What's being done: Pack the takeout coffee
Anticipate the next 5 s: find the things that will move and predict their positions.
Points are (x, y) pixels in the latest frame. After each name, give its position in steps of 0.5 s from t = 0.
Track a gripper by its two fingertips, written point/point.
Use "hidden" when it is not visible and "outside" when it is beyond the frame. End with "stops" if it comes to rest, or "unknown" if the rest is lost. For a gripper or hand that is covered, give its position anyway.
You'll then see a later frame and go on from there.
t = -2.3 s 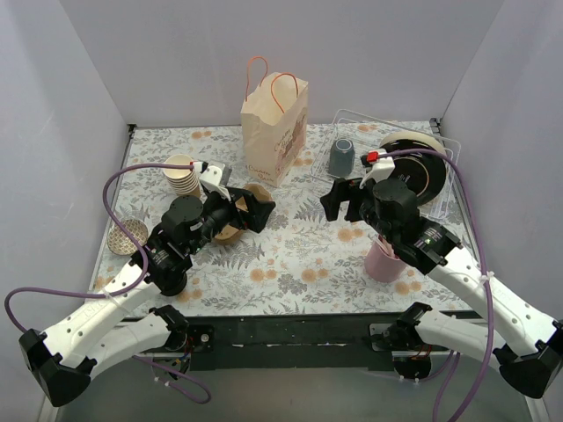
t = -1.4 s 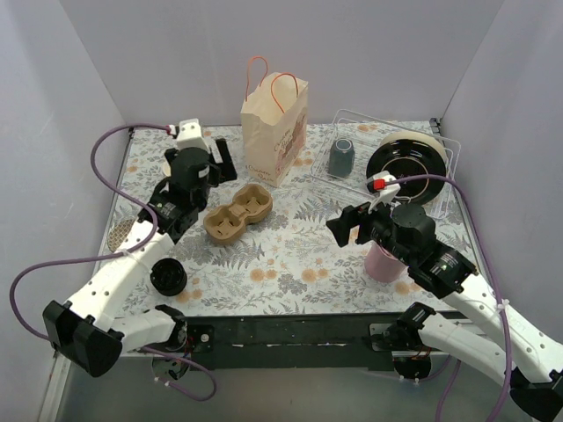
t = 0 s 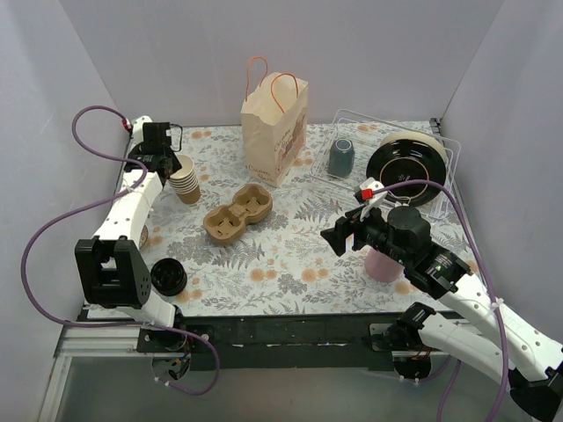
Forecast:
brown paper cup: (182, 172) (182, 172) (182, 172) (182, 172) (182, 172) (182, 172) (182, 171) (191, 170) (185, 169) (192, 172) (198, 174)
stack of paper cups: (184, 180) (184, 180) (184, 180) (184, 180) (184, 180) (182, 181) (181, 182) (190, 179) (187, 178) (196, 182) (201, 183)
robot's left gripper: (157, 172)/(167, 167) (162, 177)/(169, 173) (161, 177)/(170, 172) (161, 172)/(169, 168) (162, 172)/(168, 168) (163, 171)/(167, 169) (165, 169)/(166, 169) (174, 167)/(175, 166) (168, 167)/(169, 166) (177, 174)/(177, 173) (181, 173)/(182, 172)
robot's right gripper: (321, 231)/(344, 214) (320, 231)/(343, 214) (319, 232)/(342, 215) (319, 232)/(342, 215) (319, 232)/(342, 215) (319, 232)/(342, 215) (320, 232)/(342, 215) (319, 231)/(342, 214) (277, 180)/(298, 171) (230, 179)/(241, 172) (216, 168)/(226, 164)

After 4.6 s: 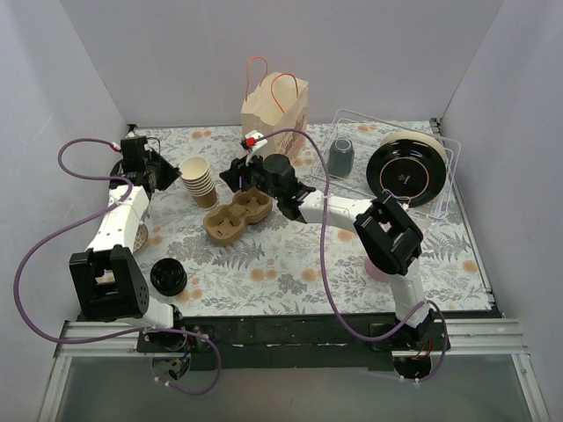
brown paper cup: (196, 174) (198, 174) (199, 175) (199, 176) (198, 175) (196, 173) (197, 171) (197, 169) (202, 159) (210, 147) (226, 162)
robot's left gripper: (178, 174)/(179, 173) (181, 173)/(182, 172) (181, 173)/(183, 171) (182, 173)/(183, 172) (181, 173)/(182, 172) (183, 169)/(184, 168) (182, 171)/(183, 170) (182, 170)/(183, 169) (179, 161)/(180, 160) (167, 126)/(168, 126) (248, 180)/(249, 179)
robot's right gripper: (222, 173)/(232, 166) (217, 171)/(227, 167) (215, 171)/(225, 167) (214, 170)/(224, 167) (212, 170)/(221, 168) (213, 172)/(222, 169) (210, 174)/(220, 170) (206, 177)/(216, 173) (207, 179)/(217, 176) (220, 171)/(232, 164) (302, 194)/(318, 182)

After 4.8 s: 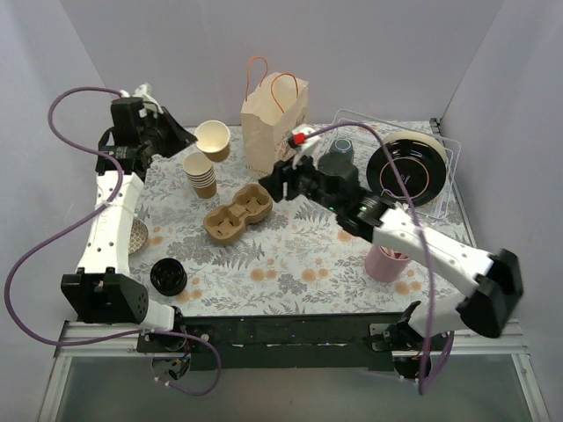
brown paper cup: (214, 141) (240, 188) (267, 234) (278, 253) stops
black cup lid: (168, 275) (168, 275) (168, 275) (168, 275) (168, 275) (168, 275) (168, 275) (165, 277) (168, 259) (197, 235) (249, 228)
robot's left gripper: (196, 139)/(197, 139) (268, 217)/(270, 217) (262, 238)/(266, 237) (228, 215)/(251, 207) (165, 242)/(183, 222) (167, 267)/(178, 250) (170, 267)/(177, 257) (169, 266)/(171, 263) (167, 250)/(169, 247) (193, 214)/(196, 211) (250, 231)/(250, 232)
robot's right gripper: (259, 180)/(274, 169) (324, 206)/(341, 195) (323, 219)/(339, 209) (325, 220)/(341, 210) (322, 232)/(337, 222) (324, 234)/(338, 222) (324, 234)/(338, 222) (323, 234)/(338, 222) (321, 235)/(335, 223) (300, 231)/(311, 213) (295, 254)/(299, 225)

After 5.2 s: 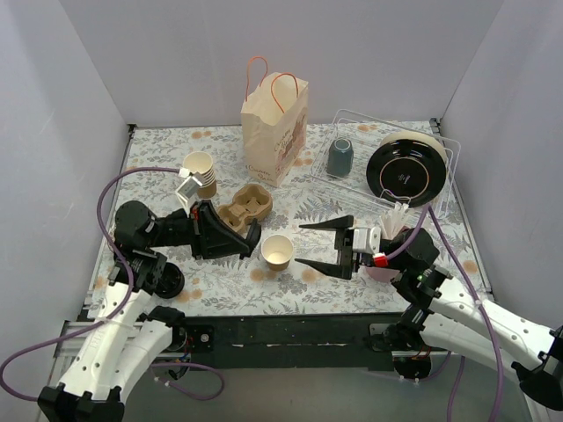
black cup lid: (252, 238) (268, 257) (273, 258) (279, 256) (278, 265) (277, 266) (278, 242) (275, 245) stops
robot's left gripper: (249, 245)/(249, 246) (261, 268)/(259, 272) (266, 270)/(264, 273) (271, 267)/(270, 269) (271, 272)/(270, 274) (284, 198)/(291, 214) (239, 203)/(262, 206) (248, 233)/(267, 237) (251, 237)/(268, 240) (251, 240)/(266, 241) (253, 243)/(266, 244)
robot's right gripper: (295, 257)/(299, 226) (285, 264)/(282, 231) (286, 266)/(282, 231) (284, 271)/(281, 237) (283, 264)/(282, 256) (287, 264)/(287, 258) (285, 240)/(288, 238) (281, 242)/(284, 241) stops

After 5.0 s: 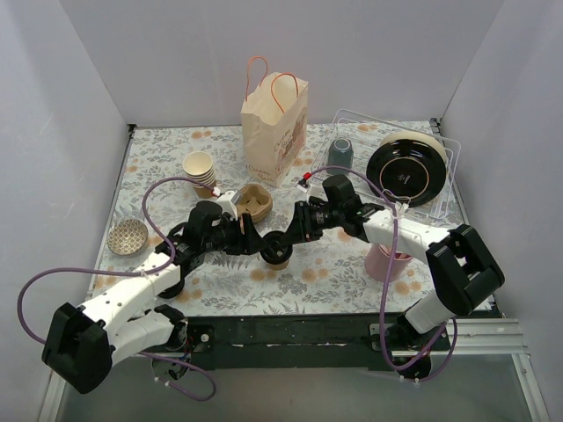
robot's left gripper: (253, 243)/(266, 244) (253, 246)/(266, 246) (254, 246)/(268, 246) (259, 245)/(270, 245) (262, 251)/(271, 249) (261, 252)/(270, 250) (254, 249)/(270, 246) (259, 246)/(270, 244) stops
robot's right gripper: (280, 242)/(284, 241) (283, 234)/(290, 234) (285, 234)/(294, 234) (285, 242)/(292, 242) (285, 242)/(288, 242) (284, 242)/(287, 241) (278, 240)/(281, 238) (275, 237)/(283, 235) (279, 234)/(289, 232) (281, 248)/(290, 247) (283, 249)/(289, 249)

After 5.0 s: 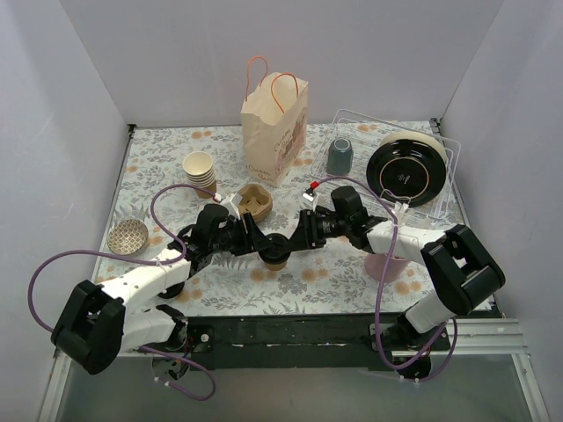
brown paper cup: (274, 253) (274, 253) (274, 252) (275, 251) (276, 249) (276, 249) (276, 249) (276, 248) (278, 244) (298, 230) (321, 217)
black cup lid: (274, 248) (274, 248) (274, 247) (275, 245) (275, 244) (275, 244) (275, 244) (276, 243) (277, 239) (298, 225) (321, 212)
robot's left gripper: (261, 246)/(271, 244) (262, 247)/(271, 244) (262, 246)/(271, 244) (261, 243)/(272, 240) (257, 245)/(274, 241) (243, 224)/(269, 222) (197, 216)/(229, 209) (191, 220)/(224, 212) stops
robot's right gripper: (283, 249)/(289, 249) (284, 250)/(289, 249) (285, 251)/(289, 249) (282, 241)/(290, 240) (285, 224)/(295, 222) (280, 231)/(297, 215) (261, 242)/(277, 220) (261, 250)/(277, 228) (263, 247)/(280, 228) (279, 234)/(298, 218) (315, 211)/(338, 202)

